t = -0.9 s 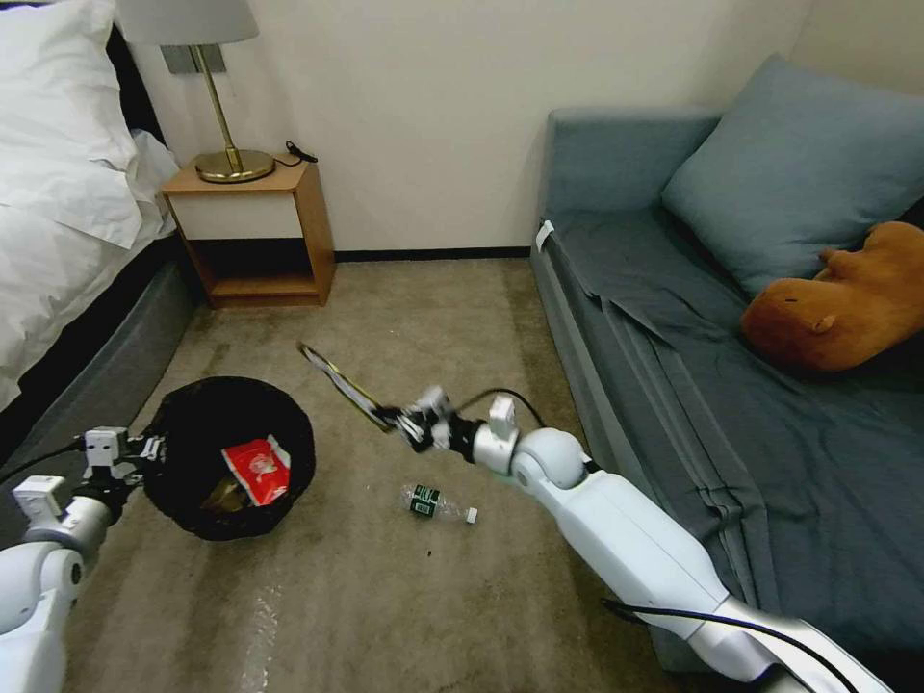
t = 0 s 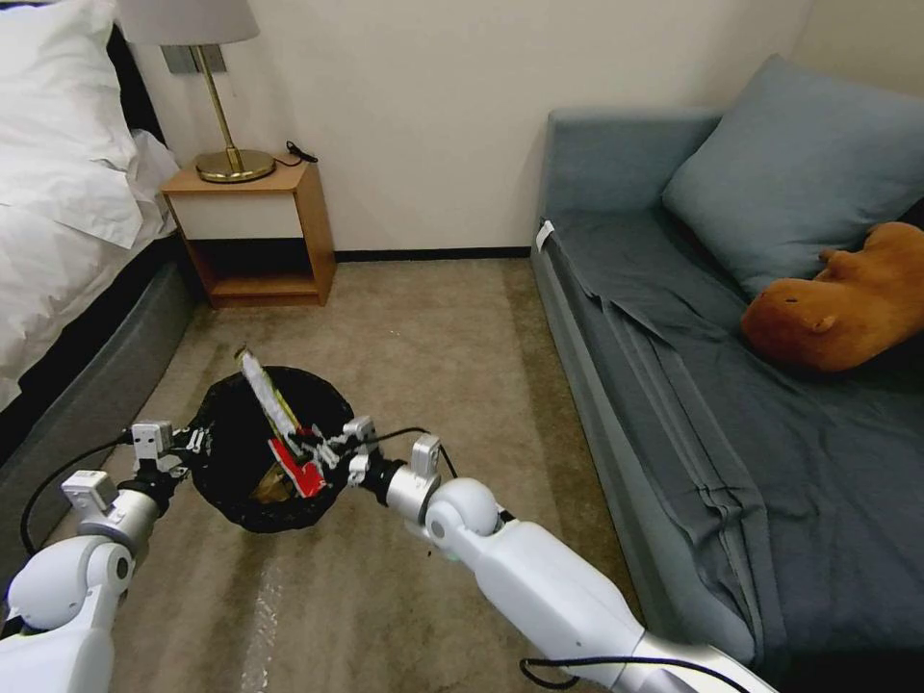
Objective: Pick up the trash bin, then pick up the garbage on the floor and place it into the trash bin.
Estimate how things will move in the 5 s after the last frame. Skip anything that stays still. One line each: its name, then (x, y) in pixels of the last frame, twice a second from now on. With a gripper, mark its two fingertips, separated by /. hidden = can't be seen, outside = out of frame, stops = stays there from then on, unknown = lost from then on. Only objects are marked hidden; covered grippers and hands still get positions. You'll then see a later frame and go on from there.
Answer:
black-lined trash bin: (271, 449) (258, 444) (235, 443) (213, 442) (208, 444) (211, 447) (210, 450) (211, 452) (224, 446) (244, 447) (245, 447)
dark and gold snack wrapper: (271, 401) (254, 449) (232, 455) (211, 455) (207, 455) (210, 458) (210, 461) (212, 462) (227, 458) (250, 459) (253, 458)
clear plastic bottle with green label: hidden (437, 505) (437, 505) (437, 505) (437, 506) (434, 509) (429, 511) (422, 480) (366, 408) (243, 409) (243, 431)
red and white wrapper: (299, 462) (293, 454) (274, 455) (254, 455) (250, 455) (253, 458) (253, 461) (255, 463) (268, 459) (290, 462) (291, 459)
robot's left gripper: (214, 413)/(216, 413) (204, 408)/(207, 408) (162, 408)/(165, 408) (148, 407)/(151, 407) (141, 409)/(144, 409) (145, 411)/(148, 410) (146, 413)/(149, 413) (146, 416)/(148, 416) (162, 414)/(164, 414) (188, 417)/(191, 417) (190, 422)/(192, 422)
robot's right gripper: (294, 441)/(293, 442) (307, 452)/(283, 472) (389, 440)/(354, 473) (422, 458)/(392, 493) (436, 473)/(407, 509) (444, 491)/(420, 524) (434, 506)/(423, 521) (434, 484)/(429, 490) (374, 392)/(367, 397) (234, 424)/(224, 429) (256, 418)/(246, 423)

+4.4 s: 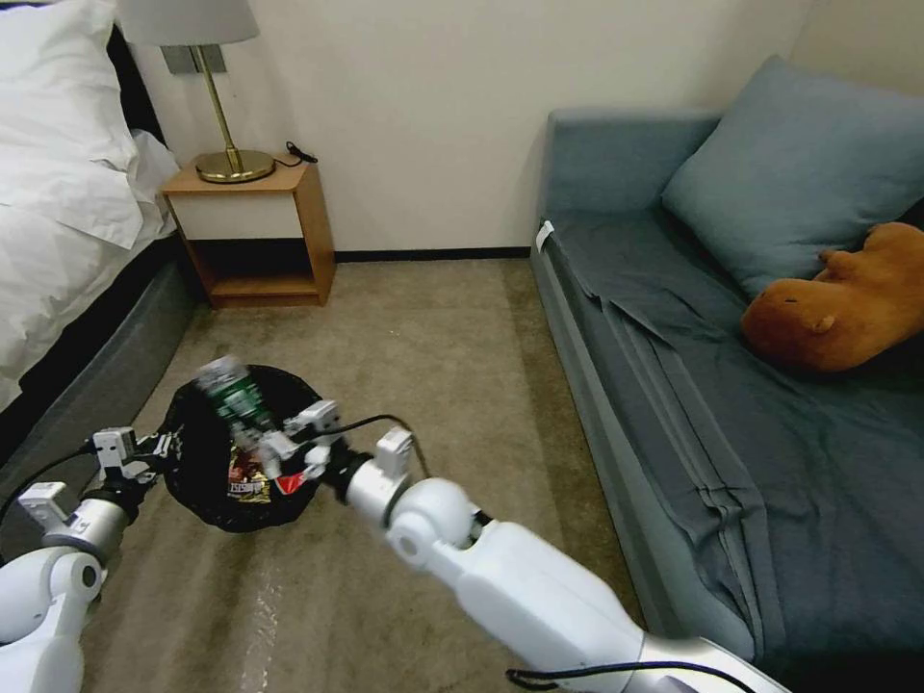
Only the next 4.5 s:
black-lined trash bin: (244, 448) (245, 447) (245, 447) (236, 442) (194, 431) (178, 458) (177, 482) stops
dark and gold snack wrapper: (250, 459) (252, 459) (255, 458) (248, 453) (208, 439) (184, 461) (178, 482) (178, 484) (178, 484) hidden
clear plastic bottle with green label: (243, 404) (243, 427) (243, 450) (234, 465) (196, 457) (179, 473) (178, 491) (176, 495) (176, 495) hidden
red and white wrapper: (290, 462) (291, 459) (292, 457) (284, 449) (240, 427) (215, 445) (211, 469) (209, 471) (209, 471) hidden
robot's left gripper: (184, 416)/(187, 416) (191, 421)/(193, 421) (193, 420)/(195, 420) (168, 418)/(170, 417) (117, 431)/(118, 429) (103, 467)/(105, 465) (101, 488)/(117, 469) (71, 503)/(113, 462) (37, 476)/(109, 451) (153, 434)/(218, 435)
robot's right gripper: (254, 416)/(244, 421) (249, 416)/(239, 421) (271, 415)/(236, 435) (320, 387)/(268, 412) (387, 385)/(339, 405) (390, 410)/(343, 432) (385, 421)/(337, 444) (388, 428)/(340, 452) (407, 422)/(358, 440) (442, 416)/(394, 424)

